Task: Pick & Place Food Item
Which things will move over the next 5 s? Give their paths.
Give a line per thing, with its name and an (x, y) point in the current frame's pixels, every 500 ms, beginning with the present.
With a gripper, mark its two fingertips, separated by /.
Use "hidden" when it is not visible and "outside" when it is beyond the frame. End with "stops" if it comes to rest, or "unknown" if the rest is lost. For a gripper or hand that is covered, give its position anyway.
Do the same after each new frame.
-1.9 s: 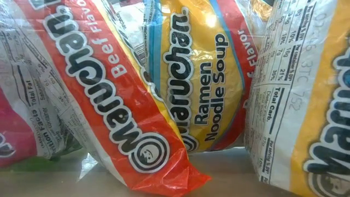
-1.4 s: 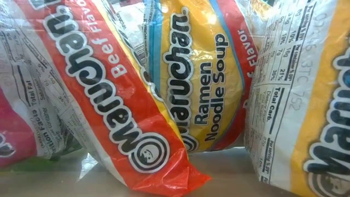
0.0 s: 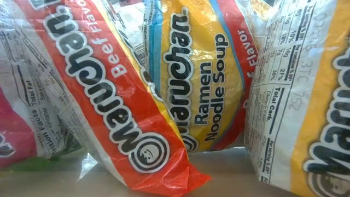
robot's right gripper: (242, 109)/(239, 109) (245, 109)/(243, 109) (243, 81)/(241, 81) (264, 54)/(259, 57) (253, 63)/(249, 66) (245, 90)/(241, 92) (227, 100)/(225, 101) (221, 94)/(219, 95) (224, 120)/(222, 119) stops

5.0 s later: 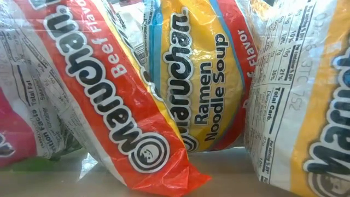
robot's right gripper: (225, 119)/(223, 119) (227, 120)/(225, 119) (227, 120)/(225, 120) (223, 119)/(221, 119) (224, 119)/(220, 119) (229, 126)/(225, 125) (234, 138)/(229, 136) (233, 137)/(230, 135) (233, 136)/(232, 136) (230, 115)/(230, 115) (225, 99)/(224, 99)

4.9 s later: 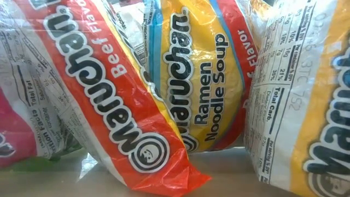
robot's right gripper: (225, 98)/(225, 98) (217, 84)/(217, 84) (233, 67)/(232, 67) (246, 72)/(246, 72) (248, 84)/(248, 84) (246, 89)/(246, 89) (246, 101)/(245, 101) (247, 109)/(246, 109) (247, 109)/(246, 109) (249, 116)/(248, 116) (249, 117)/(246, 115)

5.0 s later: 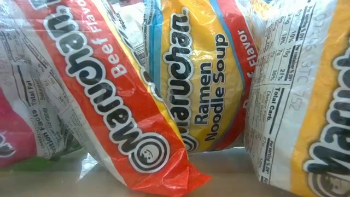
robot's right gripper: (249, 117)/(246, 115) (247, 113)/(243, 111) (246, 110)/(243, 108) (236, 106)/(236, 105) (236, 106)/(236, 105) (239, 106)/(239, 106) (244, 103)/(244, 102) (226, 76)/(226, 77) (234, 23)/(234, 24) outside outside

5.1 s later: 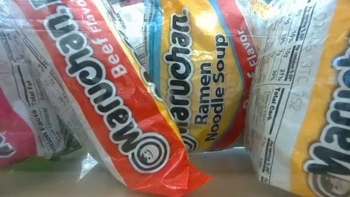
robot's left gripper: (141, 0)/outside (141, 0)/outside outside outside outside outside outside outside outside (87, 10)/(86, 6) (96, 36)/(96, 33)
robot's right gripper: outside outside outside (278, 6)/(278, 7) (271, 22)/(271, 24) (269, 30)/(269, 32) (269, 33)/(269, 35) (268, 35)/(268, 36) (268, 39)/(268, 40) (265, 47)/(265, 48) (265, 62)/(265, 62)

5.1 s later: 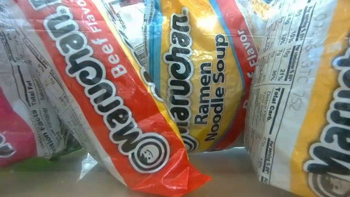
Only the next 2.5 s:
robot's left gripper: (97, 40)/(97, 37) (98, 50)/(98, 48) stops

